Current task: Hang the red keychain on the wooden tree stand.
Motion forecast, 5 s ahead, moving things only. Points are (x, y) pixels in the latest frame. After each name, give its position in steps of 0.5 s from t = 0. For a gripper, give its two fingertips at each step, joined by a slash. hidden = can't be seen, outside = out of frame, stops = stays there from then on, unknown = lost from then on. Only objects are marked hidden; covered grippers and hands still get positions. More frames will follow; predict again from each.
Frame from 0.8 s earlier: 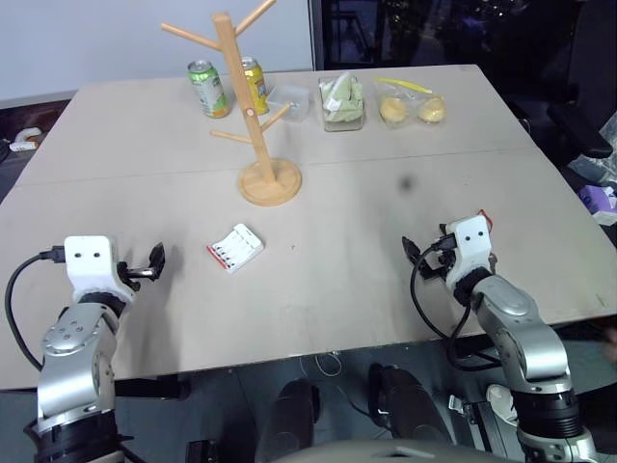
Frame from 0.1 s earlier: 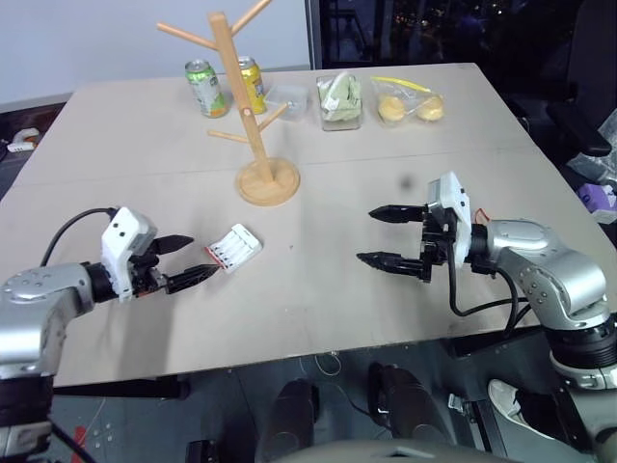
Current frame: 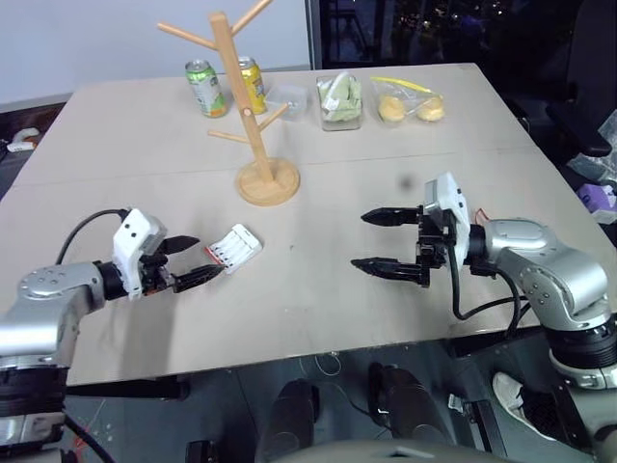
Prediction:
white battery charger with red strip: (235, 248) (237, 245) (165, 238) (93, 230) (77, 230) (74, 233) (71, 236) (71, 236) (71, 236) (71, 236) hidden
red loop keychain with key: (488, 239) (488, 239) hidden hidden hidden hidden (488, 239) (442, 216) (384, 188) (326, 159) (282, 139)
left gripper: (201, 239)/(227, 266) (221, 240)/(243, 264) (149, 240)/(179, 248) (78, 239)/(114, 231) (125, 226)/(161, 226) (233, 206)/(259, 228) (341, 186)/(357, 230) (310, 180)/(329, 216) (270, 171)/(295, 199) (229, 162)/(260, 182) (194, 156)/(229, 171)
right gripper: (350, 261)/(361, 217) (346, 260)/(358, 215) (335, 255)/(348, 207) (324, 249)/(339, 199) (355, 244)/(375, 203) (410, 237)/(436, 211) (464, 231)/(497, 218) (424, 211)/(450, 201) (375, 185)/(392, 177) (326, 158)/(335, 152) (283, 141)/(291, 135)

